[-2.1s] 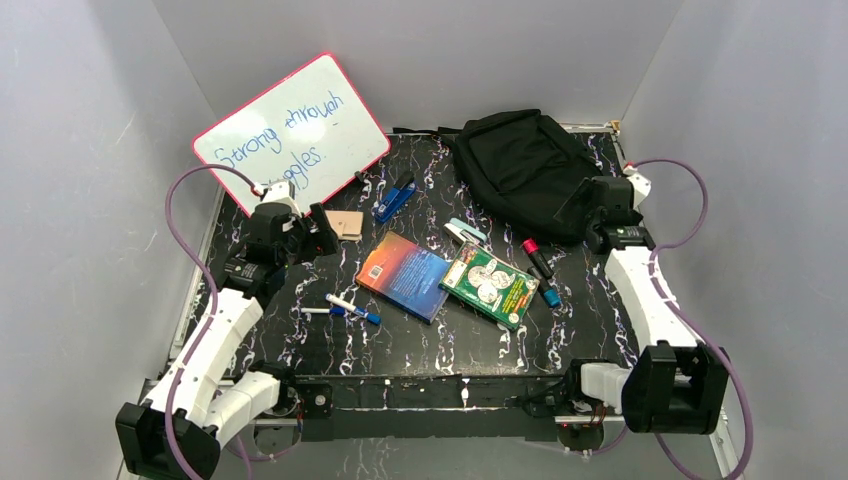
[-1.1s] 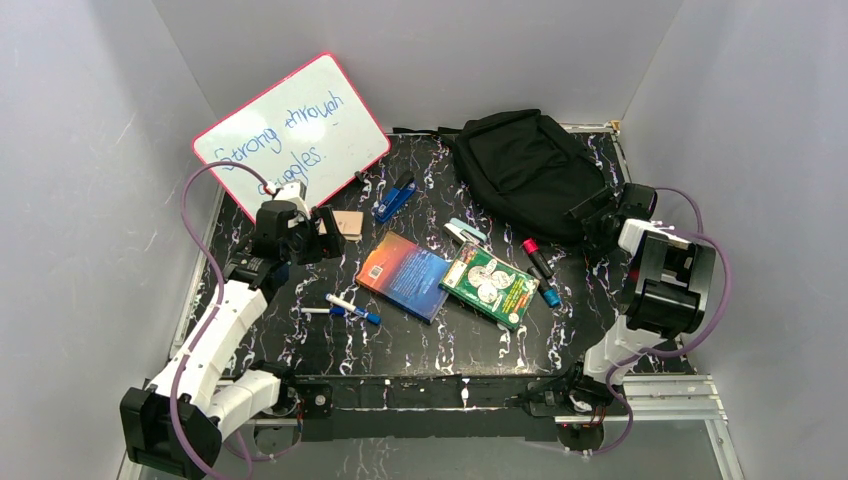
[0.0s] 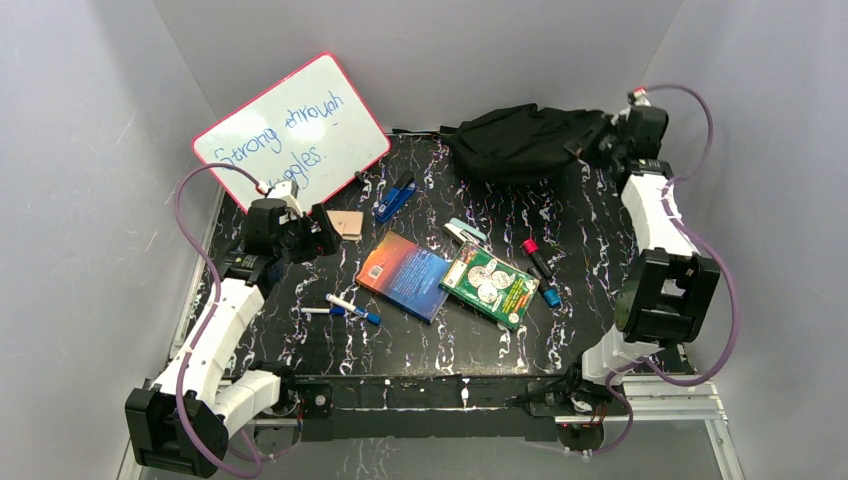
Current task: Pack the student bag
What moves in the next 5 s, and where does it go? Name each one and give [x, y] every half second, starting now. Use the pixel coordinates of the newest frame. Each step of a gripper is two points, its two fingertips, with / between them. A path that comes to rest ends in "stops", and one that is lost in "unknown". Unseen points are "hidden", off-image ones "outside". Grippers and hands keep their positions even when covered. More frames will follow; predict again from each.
black backpack: [519, 143] [504, 141] [488, 139] [473, 138] [455, 141] [441, 146] [441, 164] [429, 179] [421, 185] [424, 173] [447, 171]
left gripper: [318, 206]/[338, 248] [319, 204]/[341, 244] [321, 202]/[343, 239] [322, 201]/[346, 235] [320, 203]/[349, 231] [320, 206]/[352, 229] [322, 213]/[355, 232] [320, 227]/[348, 237] [319, 235]/[344, 240] [322, 233]/[347, 239] [322, 220]/[354, 239]
right gripper: [580, 141]/[575, 149] [550, 129]/[546, 137] [520, 118]/[517, 126] [494, 113]/[491, 121] [483, 138]/[482, 146] [476, 162]/[476, 170] [485, 189]/[485, 197] [482, 206]/[483, 214] [481, 209]/[481, 217] [484, 184]/[482, 192] [497, 181]/[494, 189]

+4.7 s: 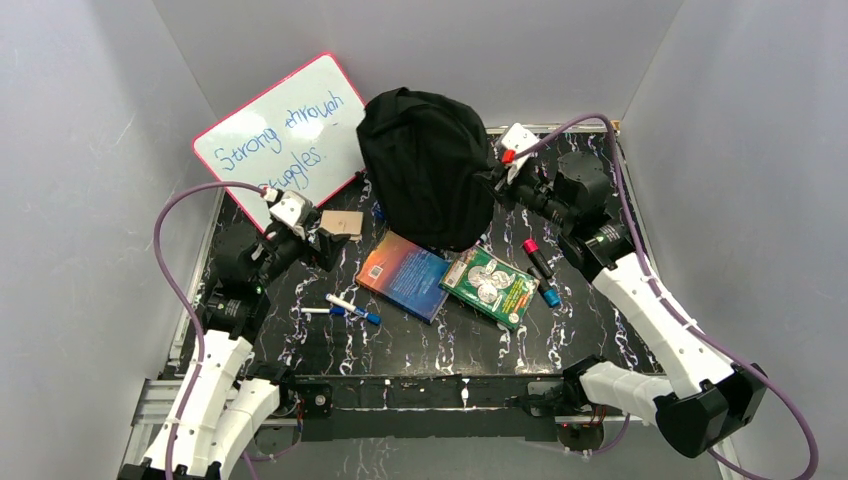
black backpack: [425, 167] [454, 181] [466, 205] [476, 225] stops
left gripper: [323, 232]/[348, 239] [337, 218]/[367, 240] [376, 215]/[397, 245] [412, 214]/[423, 250] [429, 218]/[429, 254] [400, 197]/[411, 233] [382, 184]/[400, 220] [378, 189]/[400, 225] [379, 192]/[402, 227] [380, 194]/[404, 229] [383, 197]/[406, 233]
right gripper: [485, 172]/[482, 180] [503, 197]/[500, 205] [517, 235]/[512, 244] [527, 267]/[521, 277] [525, 264]/[516, 276] [526, 226]/[506, 245] [503, 197]/[473, 228] [481, 199]/[449, 223] [468, 210]/[441, 230] [458, 221]/[435, 238] [456, 223]/[435, 239]

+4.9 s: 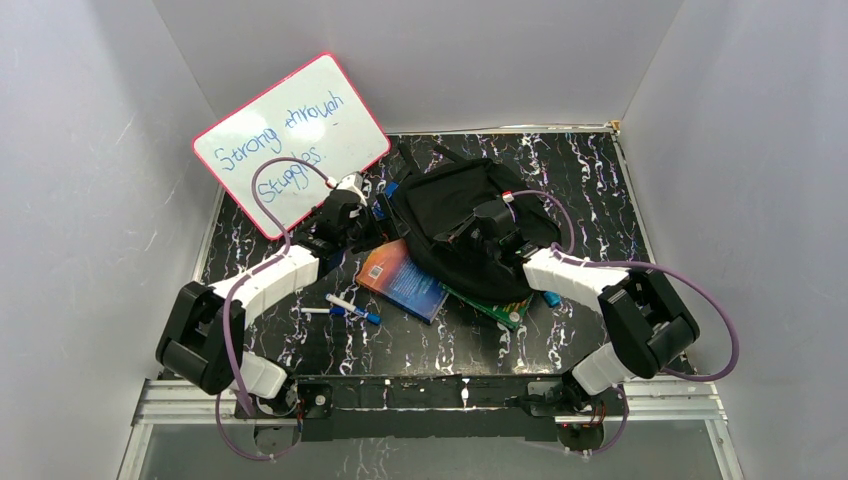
left gripper: [382, 196]/[405, 232] [388, 202]/[412, 237] [393, 196]/[417, 231] [394, 204]/[417, 235] [395, 212]/[417, 239] [395, 211]/[415, 237] [395, 210]/[413, 235] [394, 201]/[410, 230] [401, 193]/[408, 227] [430, 231]/[430, 255] [460, 274]/[458, 285]
right gripper: [456, 223]/[435, 239] [457, 223]/[437, 239] [457, 224]/[439, 239] [464, 229]/[446, 243] [470, 235]/[453, 248] [497, 240]/[485, 251] [525, 246]/[518, 254] [528, 245]/[521, 261] [508, 243]/[508, 263] stops

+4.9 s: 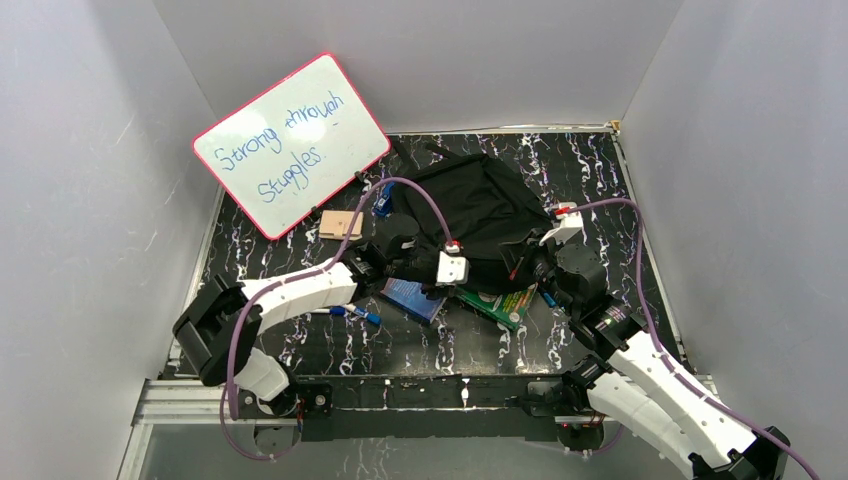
black backpack: [473, 223] [473, 223] [473, 223] [473, 223] [473, 225] [465, 235] [460, 242] [458, 246] [453, 252] stops
left gripper: [460, 274]/[457, 285] [462, 272]/[460, 282] [462, 270]/[460, 281] [467, 272]/[464, 282] [469, 273]/[467, 282] [442, 288]/[439, 293] [426, 293]/[423, 298] [423, 293]/[420, 298] [457, 322]/[453, 326] [479, 324]/[476, 329] [463, 323]/[461, 328]
right gripper: [506, 247]/[510, 268] [506, 247]/[510, 268] [506, 247]/[510, 268] [510, 248]/[513, 269] [524, 250]/[522, 268] [536, 246]/[533, 259] [538, 236]/[535, 247] [524, 225]/[526, 243] [503, 237]/[516, 253] stops

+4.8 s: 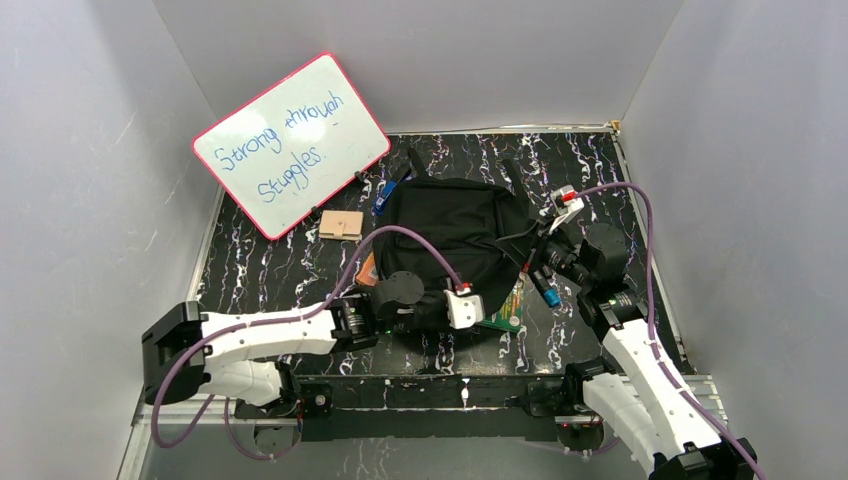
black backpack: [453, 255] [453, 255] [453, 255] [452, 252] [453, 251] [455, 249] [460, 246] [464, 244] [465, 244] [466, 243] [466, 233]
left gripper: [464, 324]/[461, 329] [462, 321]/[460, 326] [465, 320]/[462, 325] [456, 322]/[453, 327] [452, 325]/[448, 330] [446, 321]/[441, 329] [434, 281]/[426, 302] [426, 247]/[415, 279] [436, 252]/[423, 285] [447, 264]/[430, 297] [464, 269]/[445, 304]
right gripper: [500, 240]/[514, 256] [500, 241]/[514, 257] [501, 240]/[515, 256] [533, 235]/[530, 248] [533, 236]/[529, 250] [538, 224]/[532, 239] [547, 199]/[529, 226] [553, 190]/[524, 226] [546, 241]/[516, 272] [537, 246]/[512, 269] [524, 229]/[513, 243]

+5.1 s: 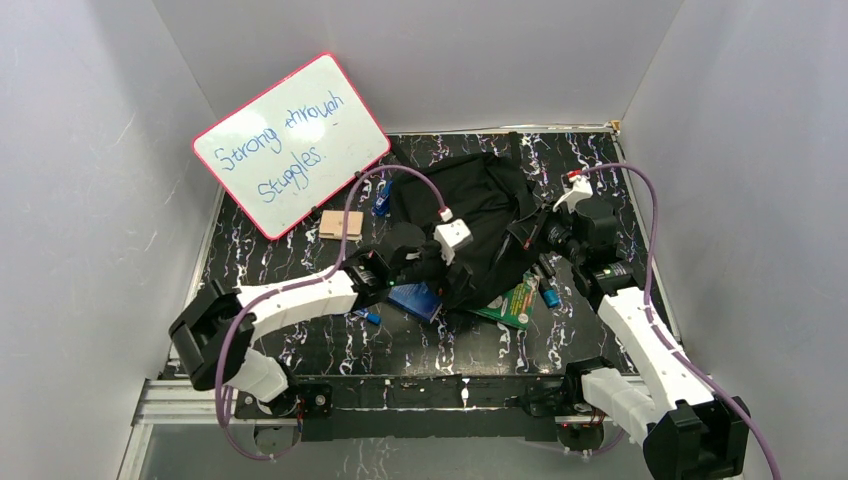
black backpack: [466, 229] [469, 237] [472, 244] [474, 244] [477, 241] [477, 243] [473, 211] [459, 188] [455, 191] stops
left gripper: [469, 270]/[449, 305] [487, 274]/[468, 306] [501, 272]/[483, 298] [512, 265]/[496, 290] [514, 255]/[507, 265] [504, 231]/[498, 238] [474, 167]/[469, 172] [431, 140]/[427, 147] [425, 140]/[420, 148] [430, 144]/[423, 156] [426, 144]/[418, 164]
right gripper: [519, 223]/[514, 235] [525, 239]/[521, 249] [527, 249]/[523, 258] [528, 251]/[525, 260] [529, 252]/[525, 263] [534, 262]/[530, 273] [547, 214]/[544, 225] [552, 174]/[550, 185] [552, 146]/[544, 169] [556, 150]/[538, 183] [556, 179]/[529, 211]

